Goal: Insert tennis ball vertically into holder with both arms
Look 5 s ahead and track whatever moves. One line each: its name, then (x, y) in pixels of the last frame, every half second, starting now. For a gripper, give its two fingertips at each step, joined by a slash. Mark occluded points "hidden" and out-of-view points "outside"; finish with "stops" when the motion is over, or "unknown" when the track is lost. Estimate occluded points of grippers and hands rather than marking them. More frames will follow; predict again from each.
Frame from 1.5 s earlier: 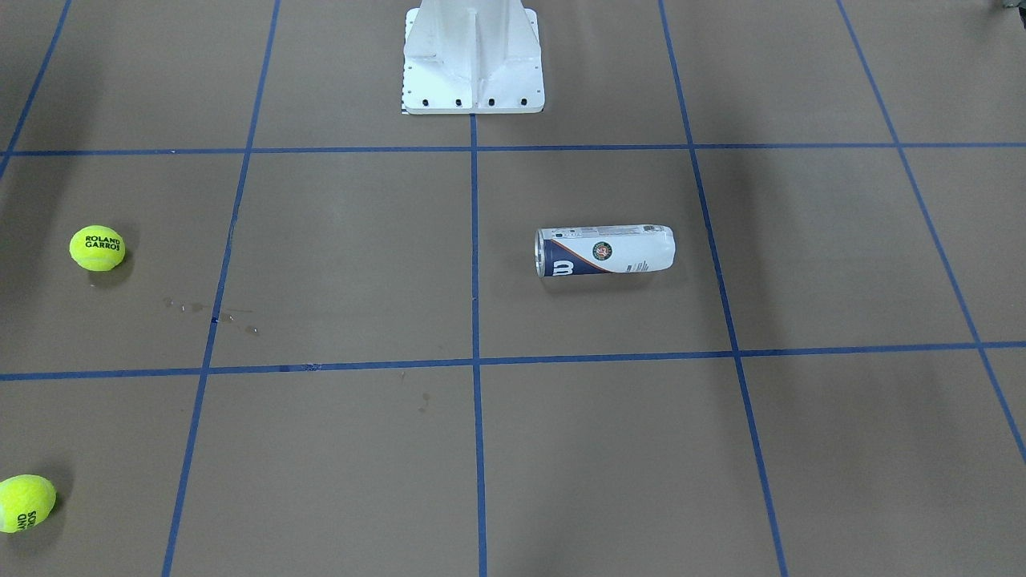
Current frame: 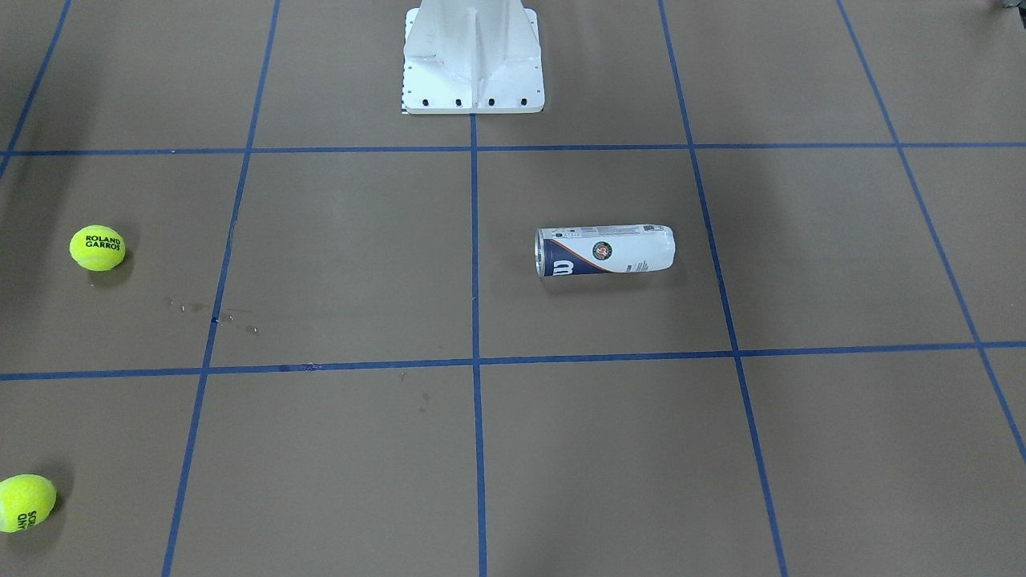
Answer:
robot's left gripper: outside outside (963, 298)/(895, 240) (776, 285)/(733, 219) (675, 267)/(648, 203) (606, 262)/(589, 204) (581, 266)/(568, 213) (561, 267)/(553, 218) (552, 274)/(547, 226) (549, 283)/(544, 235) (552, 286)/(546, 239)

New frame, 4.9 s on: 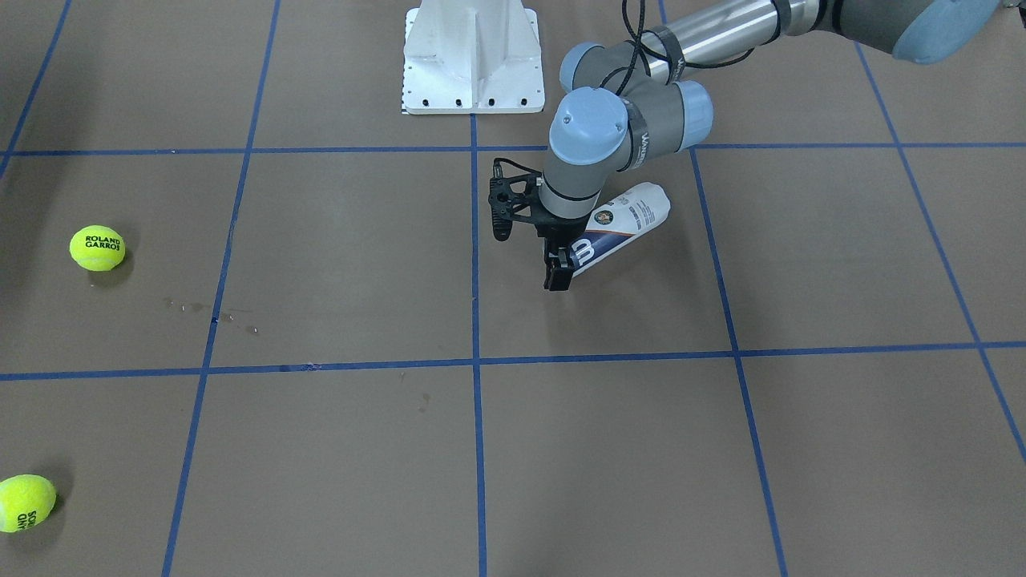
clear tennis ball can: (611, 231) (608, 229) (604, 228) (601, 226) (602, 227) (604, 227) (605, 228) (604, 225) (597, 217) (553, 198) (498, 180)
robot's left gripper: (551, 285)/(546, 238) (546, 283)/(540, 235) (548, 268)/(525, 221) (585, 257)/(550, 215) (593, 254)/(556, 214) (582, 263)/(545, 225) (580, 277)/(543, 240) (574, 272)/(539, 235) (564, 264)/(535, 232) (522, 235)/(496, 197) (453, 188)/(437, 140)

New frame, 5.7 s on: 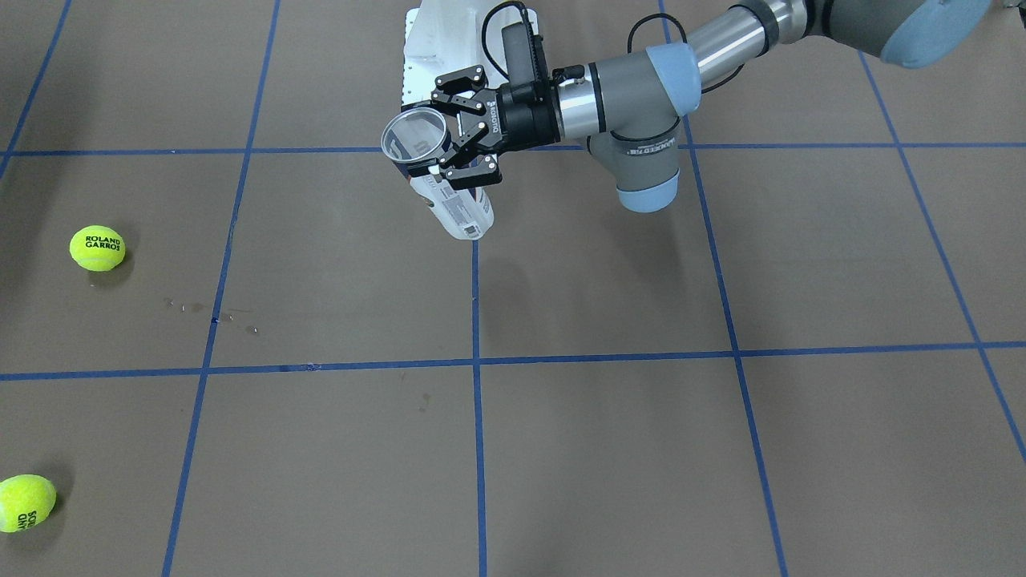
clear tennis ball can: (441, 175) (434, 199) (443, 202) (450, 201) (453, 199) (455, 199) (457, 200) (459, 200) (460, 197) stops
robot's left gripper: (413, 167)/(408, 117) (415, 188)/(409, 138) (438, 204)/(429, 153) (441, 199)/(433, 148) (450, 202)/(441, 152) (460, 209)/(449, 151) (467, 213)/(455, 152) (469, 209)/(457, 148) (474, 204)/(463, 143) (482, 196)/(471, 136) (486, 191)/(476, 131)

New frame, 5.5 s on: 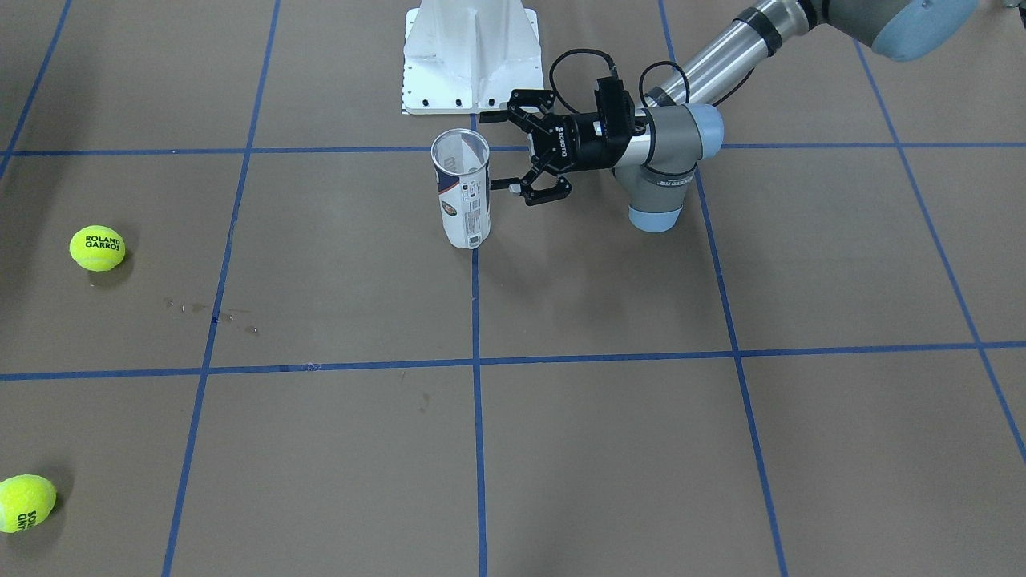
robot's left gripper: (490, 182)/(480, 122) (514, 192)/(503, 133) (536, 195)/(530, 139) (528, 186)/(527, 131) (523, 194)/(521, 141) (514, 203)/(510, 152) (495, 197)/(491, 149) (467, 186)/(463, 138) (449, 183)/(446, 136) stops

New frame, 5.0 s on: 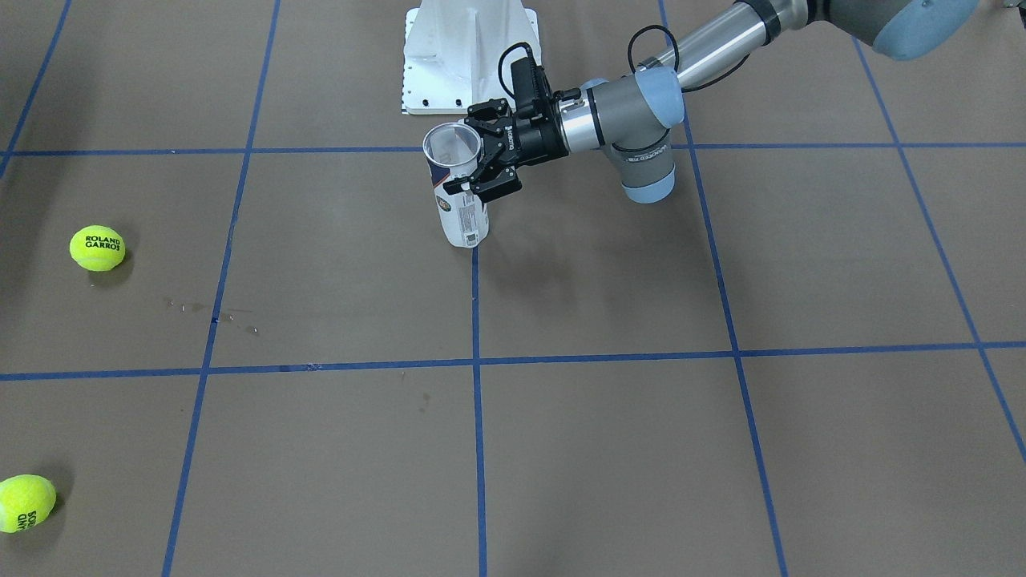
yellow Roland Garros tennis ball: (98, 248) (98, 248) (98, 248) (98, 248) (98, 248) (98, 248) (98, 248) (98, 248) (99, 248) (138, 246) (177, 243)
robot's right gripper: outside outside outside outside (75, 238)/(14, 234) (97, 247)/(38, 246) (118, 243)/(59, 243) (124, 247)/(67, 246) (126, 249)/(84, 249) (143, 252)/(102, 254) (199, 250)/(159, 253)

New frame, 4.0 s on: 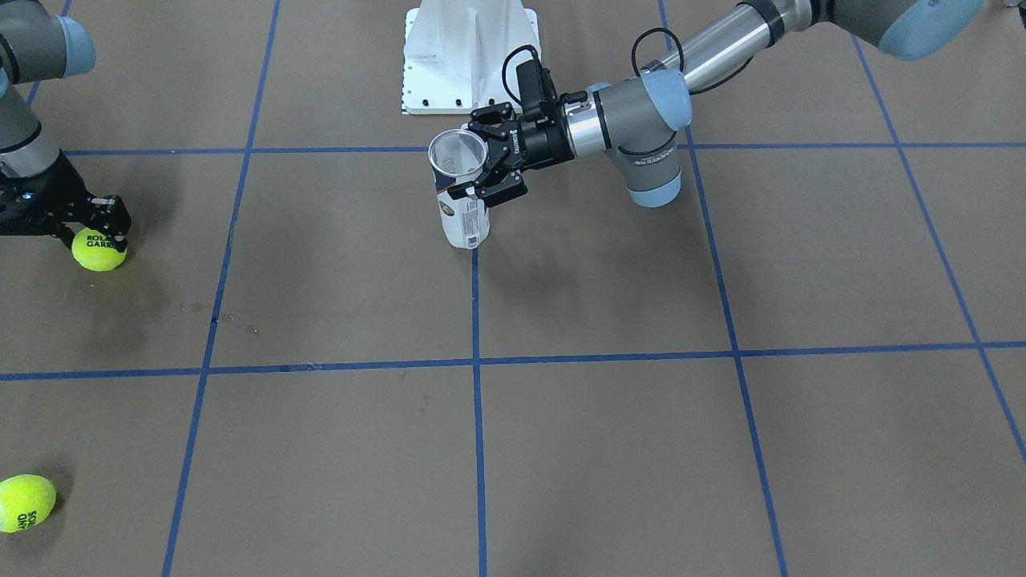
yellow Roland Garros tennis ball: (99, 248) (139, 246) (179, 243) (265, 209) (364, 167) (419, 147) (441, 145) (461, 191) (474, 221) stops
robot's right gripper: (127, 248)/(84, 249) (145, 253)/(103, 255) (202, 247)/(162, 251) (312, 199)/(273, 200) (402, 158)/(362, 158) (458, 136)/(417, 134) (472, 128)/(430, 126) (478, 125)/(419, 123) (476, 126)/(417, 124) (416, 163)/(351, 156) (296, 217)/(221, 211)

